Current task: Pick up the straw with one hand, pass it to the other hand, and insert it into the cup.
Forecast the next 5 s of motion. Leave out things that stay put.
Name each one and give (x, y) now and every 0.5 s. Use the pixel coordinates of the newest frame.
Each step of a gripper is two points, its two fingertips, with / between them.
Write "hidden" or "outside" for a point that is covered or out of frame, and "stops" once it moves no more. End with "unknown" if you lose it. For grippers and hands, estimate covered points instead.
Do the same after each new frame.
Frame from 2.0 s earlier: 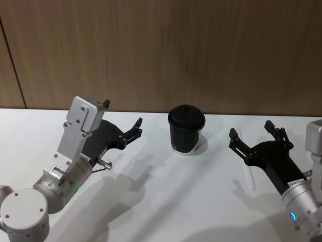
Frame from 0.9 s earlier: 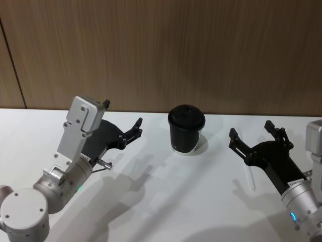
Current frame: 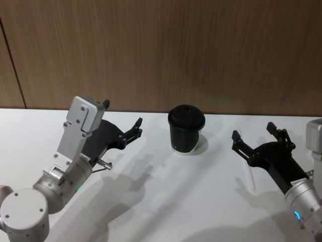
robot's right gripper: (235, 133)/(269, 125) (238, 147)/(269, 136) (239, 158)/(268, 148) (239, 166)/(267, 155) (239, 173)/(267, 163) (238, 177)/(266, 168) (238, 179)/(266, 170) (241, 184)/(268, 174) (242, 187)/(267, 177) (245, 186)/(264, 178) (246, 186)/(263, 179)

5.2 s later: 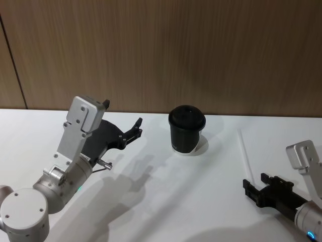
white plastic straw: (246, 160) (246, 160) (247, 160) (248, 159) (242, 159) (237, 159) (241, 149) (248, 137) (255, 125) (249, 114) (237, 107)
robot's right gripper: (247, 186)/(263, 179) (248, 186)/(262, 180) (250, 185)/(260, 181) (251, 185)/(259, 182) (253, 185)/(259, 182) (254, 184)/(258, 183) (256, 184)/(258, 183) (264, 174)/(265, 174) (276, 154)/(277, 153) (283, 138)/(284, 137) (273, 136)/(273, 135)

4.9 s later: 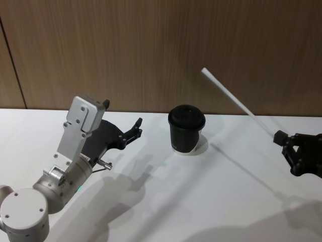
white plastic straw: (242, 106) (215, 109) (199, 110) (194, 110) stops
robot's left gripper: (108, 101)/(140, 120) (108, 101)/(140, 120) (108, 101)/(140, 120) (110, 101)/(141, 118) (115, 98)/(146, 113) (123, 99)/(150, 111) (137, 101)/(159, 114) (150, 99)/(166, 112) (152, 84)/(166, 98) (157, 77)/(170, 90) (160, 75)/(171, 86)
robot's right gripper: (275, 135)/(276, 135) (257, 139)/(257, 138) (244, 140)/(244, 139) (239, 140)/(239, 139) stops

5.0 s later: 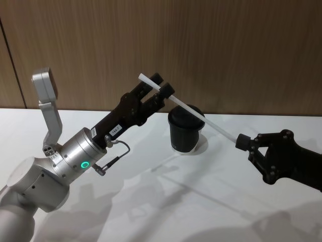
white plastic straw: (191, 110) (192, 110) (191, 110) (191, 110) (189, 108) (184, 102) (176, 94) (172, 85) (173, 77) (175, 71) (176, 71)
robot's left gripper: (160, 75)/(171, 86) (163, 78)/(168, 83) (163, 80)/(165, 82) (163, 81)/(164, 82) (163, 81)/(164, 82) (163, 80)/(164, 81) (160, 73)/(161, 74) (161, 61)/(162, 62) (165, 51)/(166, 52) (169, 49)/(170, 50) (173, 48)/(174, 49)
robot's right gripper: (237, 140)/(237, 139) (237, 140)/(237, 139) (237, 140)/(237, 139) (237, 140)/(237, 139) (231, 145)/(238, 133) (226, 153)/(241, 125) (225, 156)/(244, 122) stops

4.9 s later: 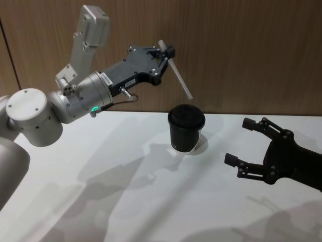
white plastic straw: (176, 71) (176, 72) (177, 73) (177, 73) (175, 74) (174, 76) (174, 77) (177, 77) (180, 78) (182, 79) (185, 83)
robot's left gripper: (172, 48)/(173, 49) (174, 48)/(175, 49) (175, 49)/(176, 50) (175, 49)/(176, 50) (173, 50)/(174, 51) (172, 52)/(173, 53) (171, 52)/(172, 53) (174, 52)/(175, 53) (179, 54)/(180, 55) (184, 55)/(185, 56) (185, 54)/(188, 58)

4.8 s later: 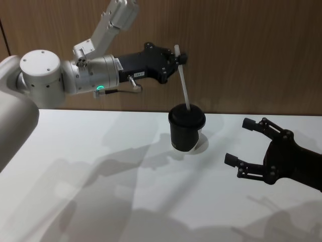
white plastic straw: (183, 79) (188, 90) (192, 96) stops
robot's left gripper: (185, 56)/(186, 57) (185, 51)/(191, 61) (182, 45)/(196, 67) (178, 46)/(195, 72) (173, 50)/(191, 75) (169, 46)/(188, 72) (170, 48)/(189, 75) (173, 56)/(191, 82) (175, 60)/(192, 86) (175, 62)/(193, 88) (175, 63)/(193, 88)
robot's right gripper: (225, 156)/(244, 122) (226, 156)/(244, 122) (226, 156)/(244, 122) (227, 139)/(247, 107) (233, 94)/(258, 67) (235, 64)/(264, 44) (222, 60)/(252, 41) (204, 66)/(234, 42) (191, 70)/(221, 44) (188, 71)/(218, 45) (186, 72)/(217, 45)

